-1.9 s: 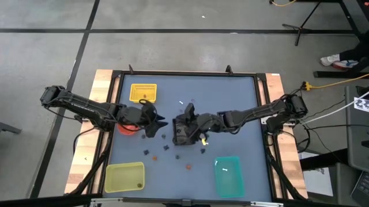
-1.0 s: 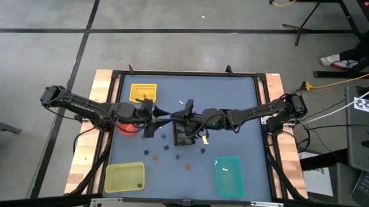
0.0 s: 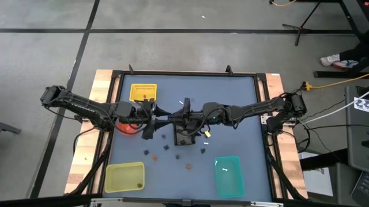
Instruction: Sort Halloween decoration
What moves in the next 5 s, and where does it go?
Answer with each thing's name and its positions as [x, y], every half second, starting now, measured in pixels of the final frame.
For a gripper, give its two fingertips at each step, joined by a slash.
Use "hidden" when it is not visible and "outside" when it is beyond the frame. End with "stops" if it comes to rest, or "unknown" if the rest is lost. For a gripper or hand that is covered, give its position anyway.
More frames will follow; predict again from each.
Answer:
robot's left gripper: [172, 114]/[172, 121] [172, 115]/[171, 121] [172, 116]/[171, 120] [172, 116]/[171, 120] [172, 116]/[171, 120] [172, 116]/[172, 119] [172, 116]/[172, 119] [171, 119]/[171, 122] [167, 121]/[168, 124] [163, 122]/[164, 126] [162, 121]/[163, 124]
robot's right gripper: [169, 121]/[168, 118] [169, 121]/[168, 118] [169, 121]/[168, 117] [169, 121]/[168, 117] [169, 122]/[168, 118] [169, 124]/[168, 118] [170, 125]/[168, 117] [182, 123]/[179, 116] [187, 130]/[184, 123] [185, 134]/[181, 127] [189, 136]/[183, 131]

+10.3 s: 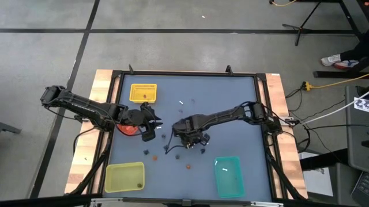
small round dark decoration: hidden hidden hidden hidden hidden hidden hidden hidden [152, 162] [145, 166] [139, 170]
robot's left gripper: [162, 120]/[163, 123] [162, 120]/[163, 123] [162, 120]/[163, 123] [162, 120]/[163, 123] [162, 120]/[163, 123] [162, 120]/[163, 123] [162, 120]/[162, 123] [160, 118]/[161, 121] [159, 126]/[159, 130] [149, 133]/[148, 136] [148, 131]/[147, 134]
robot's right gripper: [193, 136]/[189, 133] [193, 135]/[189, 131] [193, 135]/[189, 132] [190, 134]/[189, 133] [190, 134]/[189, 133] [190, 134]/[189, 133] [184, 132]/[182, 131] [166, 141]/[164, 140] [156, 160]/[154, 159] [146, 167]/[144, 165] [140, 171]/[139, 169]

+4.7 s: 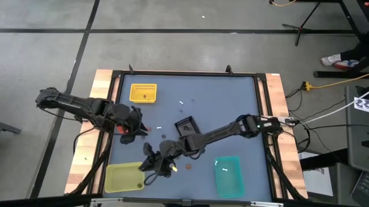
small round dark decoration: [140, 169] [138, 170] [132, 170] [121, 174] [116, 179] stops
robot's left gripper: [148, 132]/[147, 135] [148, 131]/[147, 134] [148, 131]/[147, 134] [148, 131]/[147, 134] [154, 125]/[154, 128] [165, 126]/[165, 132] [167, 131]/[167, 138] [166, 132]/[165, 139] stops
robot's right gripper: [142, 169]/[140, 167] [140, 171]/[139, 169] [140, 171]/[138, 169] [140, 167]/[135, 160] [164, 146]/[159, 139] [202, 132]/[199, 123] [223, 123]/[223, 114] [228, 125]/[229, 116] stops

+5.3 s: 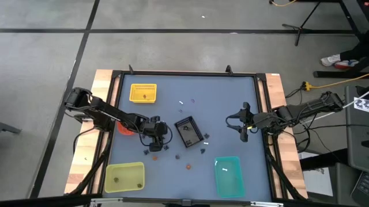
robot's left gripper: [165, 135]/[165, 139] [157, 132]/[157, 139] [154, 132]/[154, 139] stops

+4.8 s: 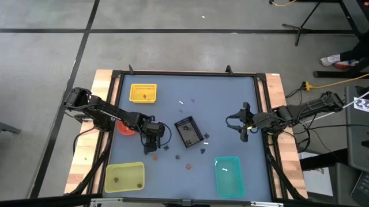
black toy spider: [146, 152] [146, 152] [146, 152] [146, 152] [146, 152] hidden hidden [137, 182] stops
robot's left gripper: [156, 135]/[156, 139] [155, 135]/[155, 139] [156, 135]/[156, 139] [156, 136]/[156, 138] [155, 138]/[155, 140] [146, 165]/[146, 167] [133, 175]/[135, 179] [142, 170]/[145, 176] [159, 157]/[161, 164] [155, 153]/[156, 160] [154, 154]/[155, 161]

